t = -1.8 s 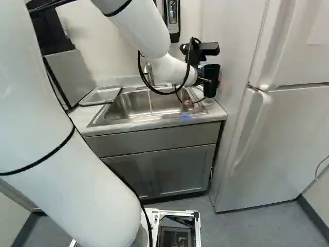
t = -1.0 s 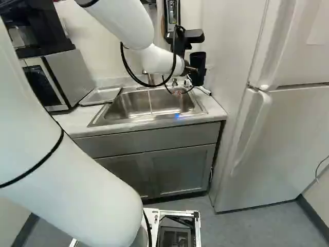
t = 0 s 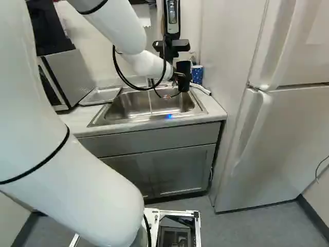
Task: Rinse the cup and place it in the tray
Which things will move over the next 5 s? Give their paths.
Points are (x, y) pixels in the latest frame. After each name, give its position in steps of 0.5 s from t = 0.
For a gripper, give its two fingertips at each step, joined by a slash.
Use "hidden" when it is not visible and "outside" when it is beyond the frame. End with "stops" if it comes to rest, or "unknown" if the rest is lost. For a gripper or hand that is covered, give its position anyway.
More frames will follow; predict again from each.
dark blue cup: (184, 76) (179, 84) (172, 89) (168, 94) (162, 97) (156, 98) (152, 98) (148, 97) stops
black robot gripper: (179, 74)/(191, 78) (174, 82)/(187, 85) (167, 87)/(180, 90) (162, 91)/(175, 92) (156, 95)/(169, 94) (149, 96)/(163, 94) (145, 95)/(159, 94) (141, 94)/(156, 94) stops

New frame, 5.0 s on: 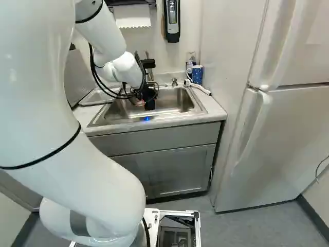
dark blue cup: (149, 97) (149, 97) (149, 97) (149, 97) (149, 97) (149, 97) (149, 97) (149, 97) (145, 95) (139, 92) (134, 88)
black robot gripper: (142, 94)/(156, 93) (142, 94)/(156, 92) (142, 94)/(156, 92) (142, 94)/(156, 92) (142, 94)/(156, 92) (142, 94)/(156, 92) (142, 94)/(156, 92) (142, 94)/(156, 92) (138, 92)/(152, 90) (132, 89)/(146, 87) (126, 86)/(141, 84)

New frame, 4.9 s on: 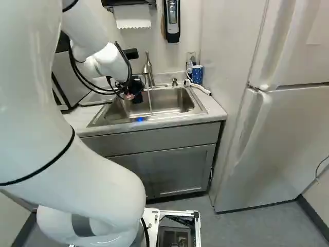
dark blue cup: (135, 90) (130, 84) (124, 78) (121, 73) (119, 70) (118, 69) (118, 69) (118, 68) stops
black robot gripper: (127, 87)/(142, 85) (122, 82)/(137, 80) (117, 77)/(132, 74) (113, 72)/(128, 69) (111, 69)/(127, 67) (110, 68)/(126, 68) (110, 66)/(125, 69) (112, 64)/(125, 71) (114, 62)/(125, 73) (116, 61)/(124, 74) (118, 60)/(122, 75)

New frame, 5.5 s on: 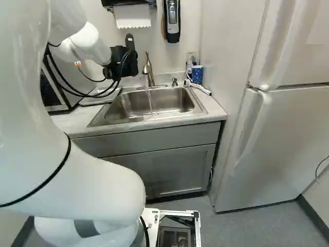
black robot gripper: (120, 59)/(119, 76) (123, 60)/(116, 75) (123, 60)/(115, 75) (124, 61)/(115, 75) (124, 61)/(115, 75) (122, 60)/(117, 75) (120, 59)/(119, 76) (118, 60)/(121, 75) (116, 61)/(124, 74) (114, 62)/(125, 73) (112, 64)/(126, 71)

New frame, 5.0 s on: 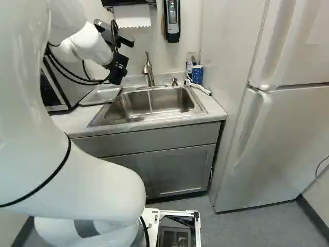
dark blue cup: (119, 69) (118, 69) (115, 70) (112, 70) (109, 72) (105, 75) (101, 79) (102, 84) (102, 86) stops
black robot gripper: (112, 64)/(126, 71) (110, 66)/(126, 69) (107, 68)/(123, 69) (104, 69)/(120, 69) (101, 71)/(117, 70) (98, 75)/(113, 73) (94, 78)/(109, 76) (95, 83)/(110, 81) (93, 85)/(112, 83) (90, 86)/(115, 82) (89, 85)/(116, 81)

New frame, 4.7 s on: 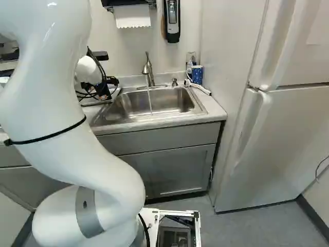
black robot gripper: (89, 86)/(116, 82) (88, 83)/(116, 80) (86, 78)/(114, 74) (85, 73)/(114, 69) (88, 67)/(118, 62) (92, 62)/(122, 56) (98, 58)/(128, 52) (106, 55)/(137, 49) (113, 49)/(143, 44) (117, 49)/(145, 43) (119, 49)/(147, 44)

